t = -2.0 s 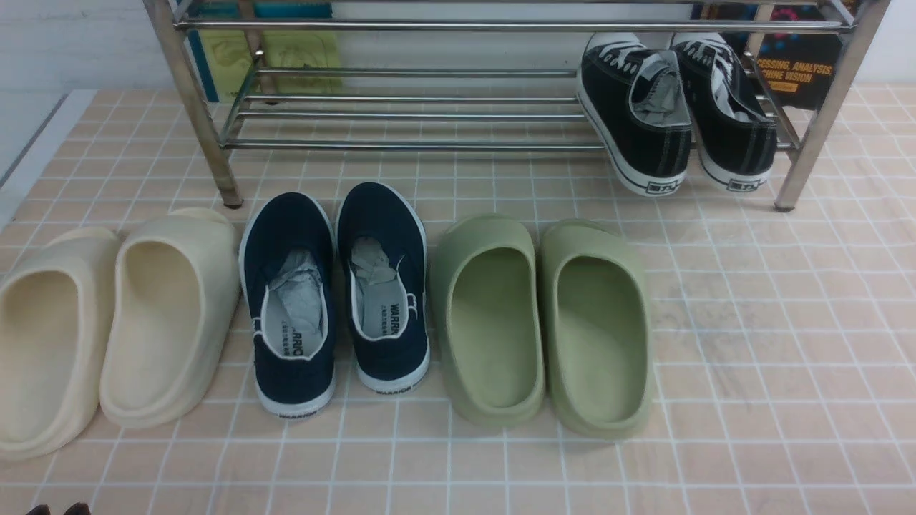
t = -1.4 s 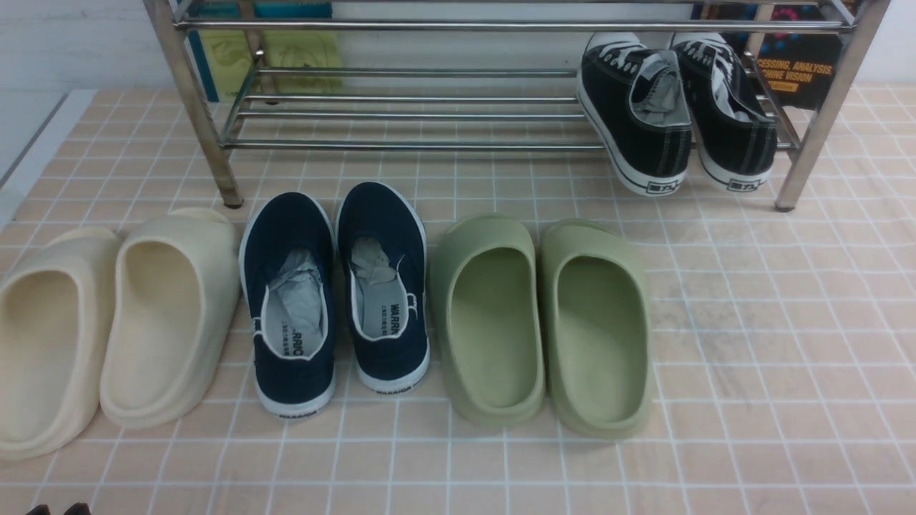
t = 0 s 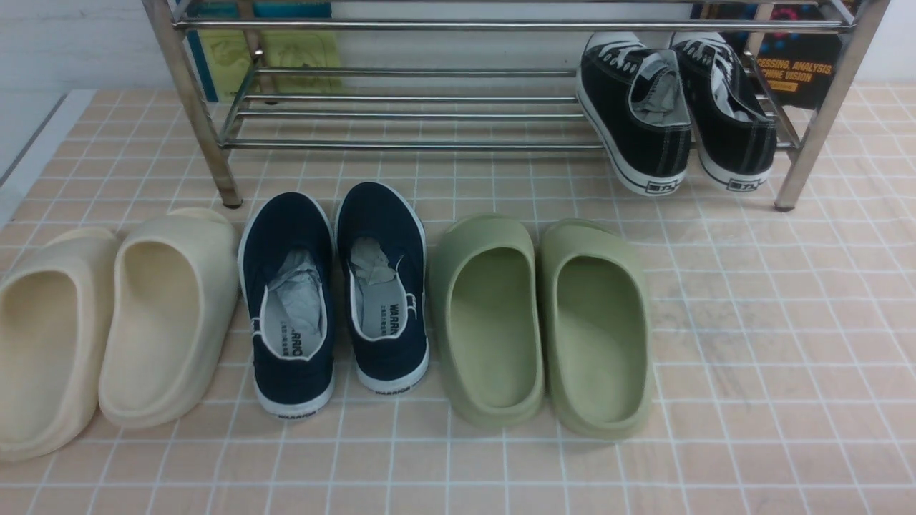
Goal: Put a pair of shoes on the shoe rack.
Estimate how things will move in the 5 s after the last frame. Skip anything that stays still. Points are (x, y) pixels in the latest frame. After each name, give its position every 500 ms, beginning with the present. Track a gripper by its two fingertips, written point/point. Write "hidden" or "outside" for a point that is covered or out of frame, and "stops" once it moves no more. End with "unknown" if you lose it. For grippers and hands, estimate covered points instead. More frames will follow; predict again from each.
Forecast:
navy canvas shoe: (289, 303) (289, 303) (289, 303) (285, 306) (270, 179) (288, 152) (306, 125) (319, 107) stops
navy canvas shoe: (382, 286) (382, 286) (382, 286) (382, 286) (382, 286) (382, 286) (382, 286) (382, 286) (382, 286) (385, 280) (402, 215)
robot's left gripper: outside (30, 259)/(32, 259) (237, 273)/(294, 285) (273, 305)/(280, 305) (253, 151)/(260, 151) (317, 74)/(322, 74) (322, 62)/(342, 62) (249, 86)/(300, 91) (311, 287)/(359, 281) (375, 309)/(380, 308) (380, 207)/(384, 208)

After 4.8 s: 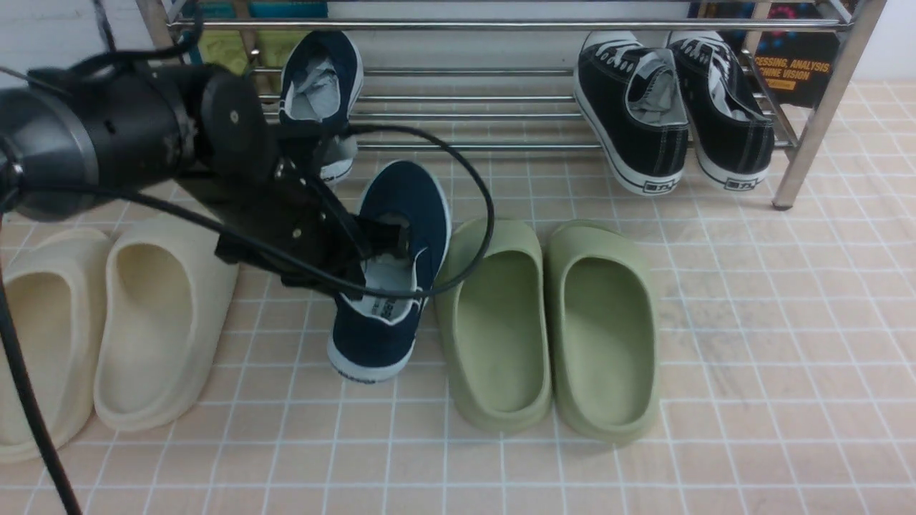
navy canvas shoe: (389, 270) (421, 132) (422, 124) (423, 117) stops
robot's left gripper: (375, 274)/(379, 274) (403, 129)/(407, 129) (417, 95)/(420, 95) (402, 85)/(435, 80) outside (273, 94)/(274, 94) (313, 256)/(315, 257) (287, 332)/(290, 333) (270, 376)/(272, 378) (276, 347)/(278, 349) (328, 230)/(331, 232)

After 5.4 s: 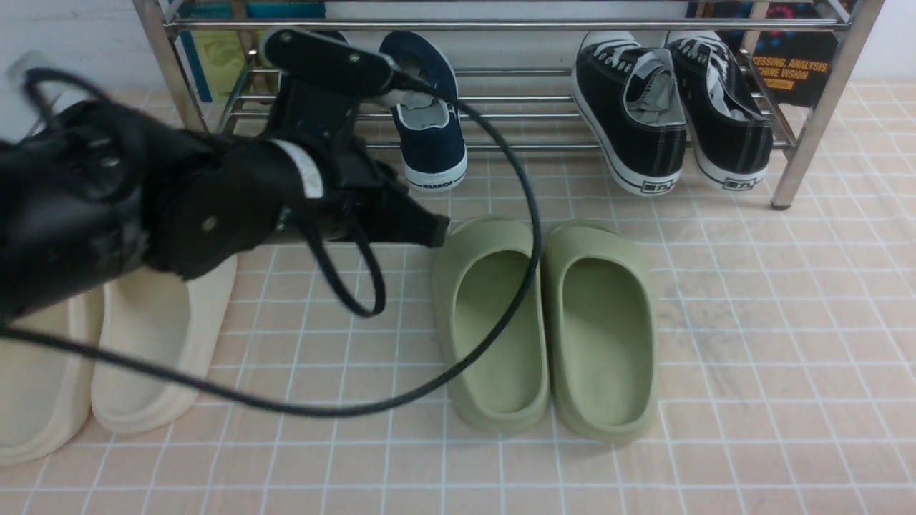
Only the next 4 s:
robot's left gripper: (426, 179)/(429, 180) (482, 133)/(484, 133) (454, 124)/(456, 124) (416, 113)/(419, 114) (302, 92)/(307, 93) (210, 284)/(216, 286) (39, 346)/(49, 349) (76, 498)/(87, 499) (75, 500)/(88, 502)

